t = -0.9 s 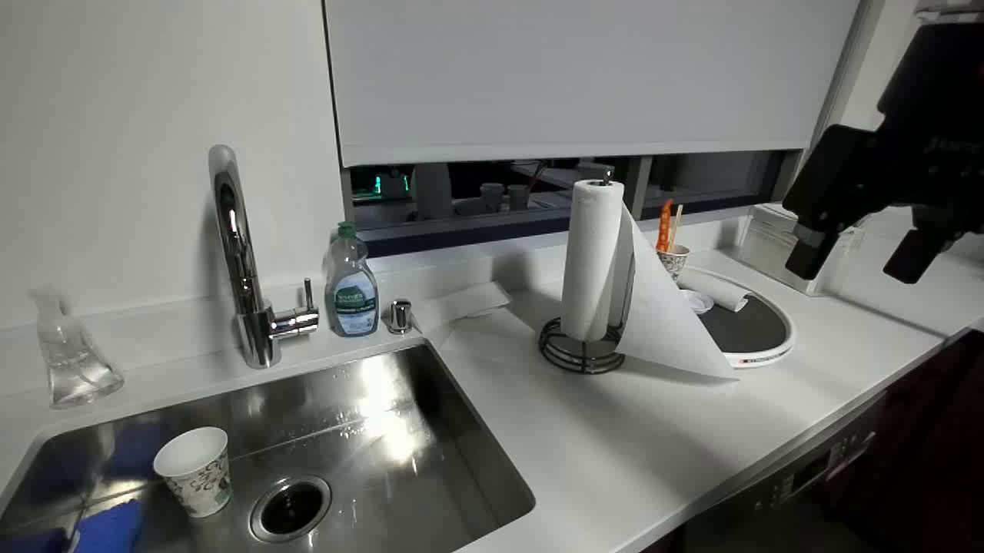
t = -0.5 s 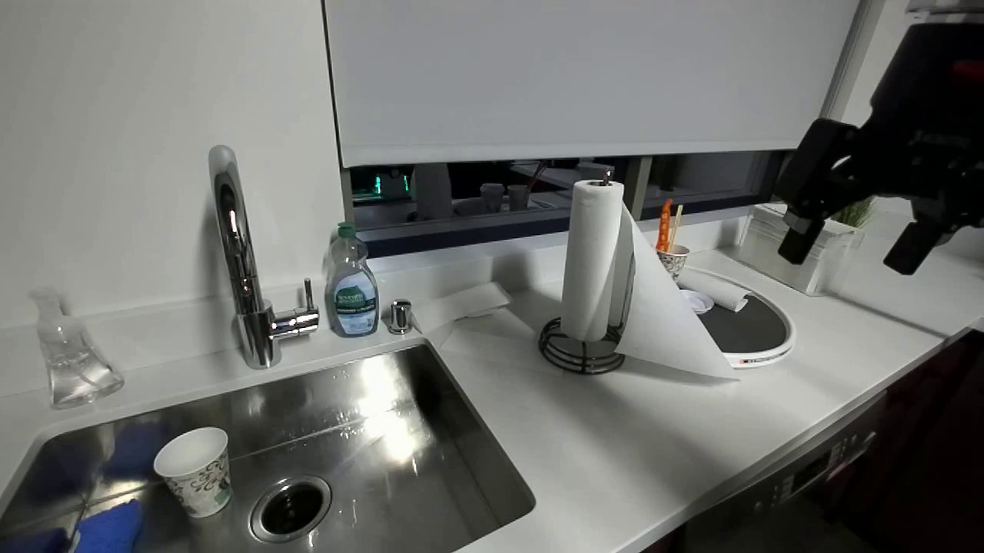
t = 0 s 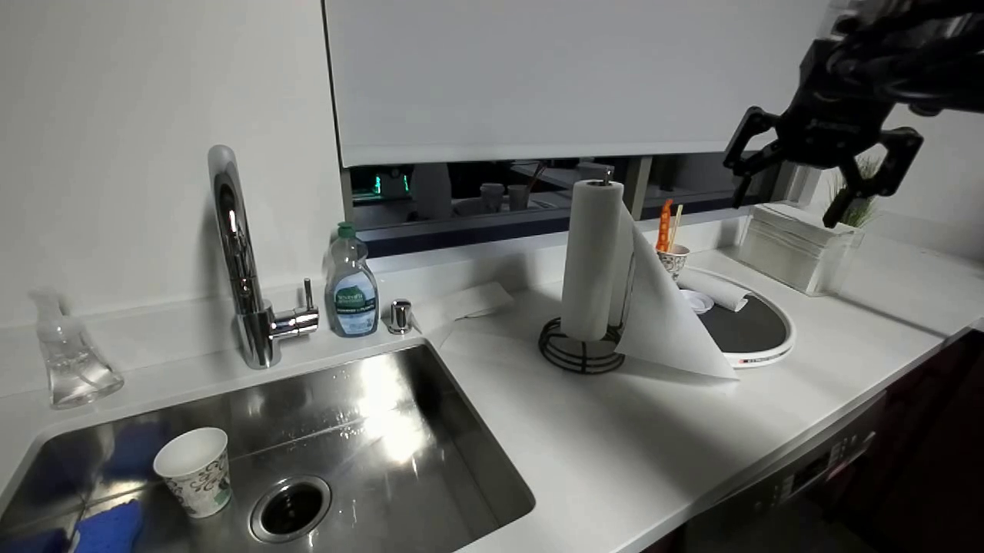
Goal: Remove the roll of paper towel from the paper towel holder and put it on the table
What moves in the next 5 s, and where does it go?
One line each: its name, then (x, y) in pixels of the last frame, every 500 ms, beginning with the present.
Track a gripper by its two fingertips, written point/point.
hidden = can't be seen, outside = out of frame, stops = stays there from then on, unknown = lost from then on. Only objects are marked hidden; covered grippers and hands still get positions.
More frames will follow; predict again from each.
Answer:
gripper: (824, 222)/(738, 205) (801, 208)/(724, 190) (781, 212)/(710, 192) (730, 185)/(672, 164) (720, 178)/(666, 154) (705, 189)/(657, 161) (704, 206)/(657, 178) (690, 206)/(645, 178) (669, 198)/(626, 170) (654, 202)/(614, 175) (641, 204)/(611, 185)

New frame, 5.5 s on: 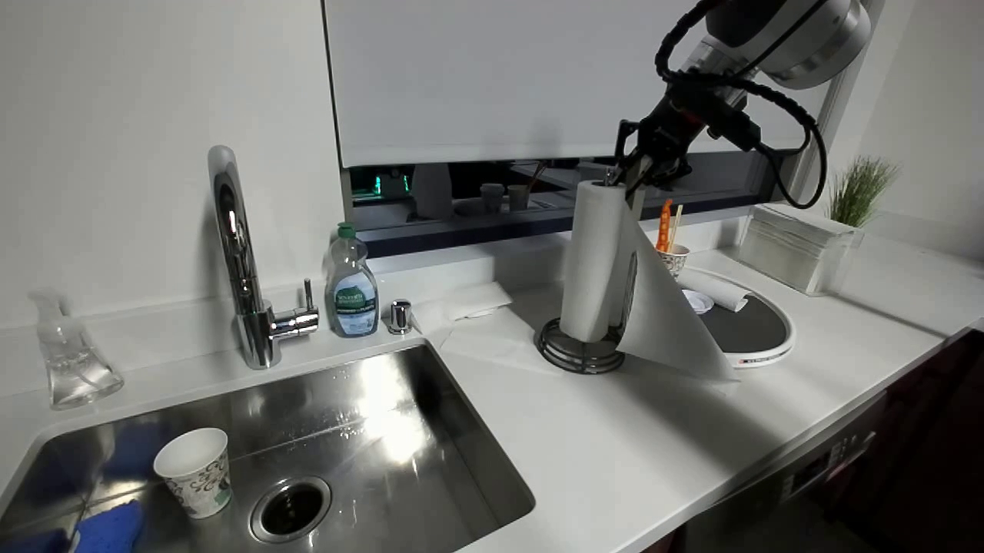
white paper towel roll: (595, 263) (597, 241) (610, 191) (653, 112) (671, 123) (672, 180) (673, 238) (668, 274) (644, 304) (622, 317) (610, 325)
gripper: (625, 198)/(612, 189) (624, 181)/(618, 177) (648, 120)/(642, 116) (726, 8)/(720, 3) outside outside (748, 128)/(741, 123) (723, 185)/(716, 181) (690, 215)/(682, 212) (655, 243)/(648, 240) (651, 255)/(627, 246)

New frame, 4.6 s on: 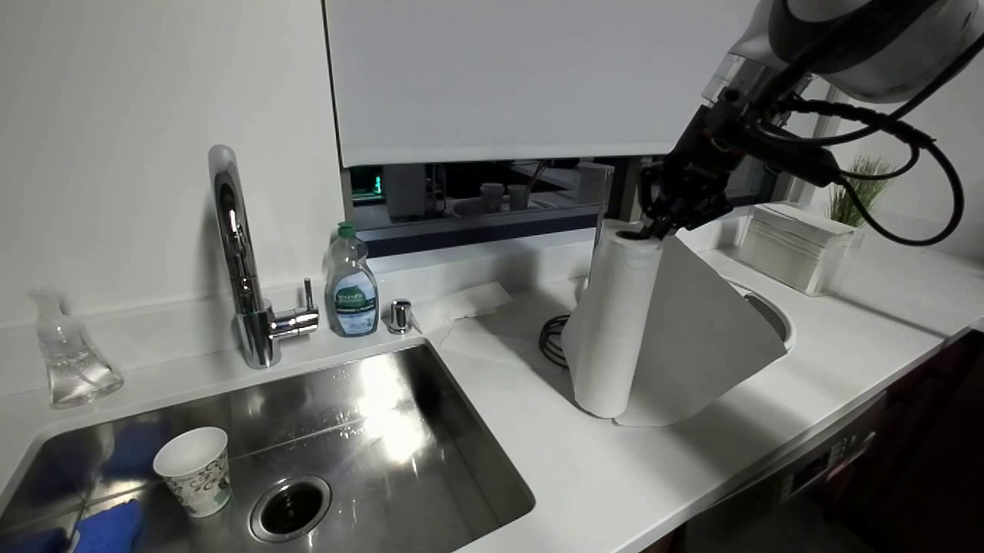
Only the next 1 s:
gripper: (650, 245)/(643, 243) (656, 255)/(625, 242) (709, 197)/(656, 164)

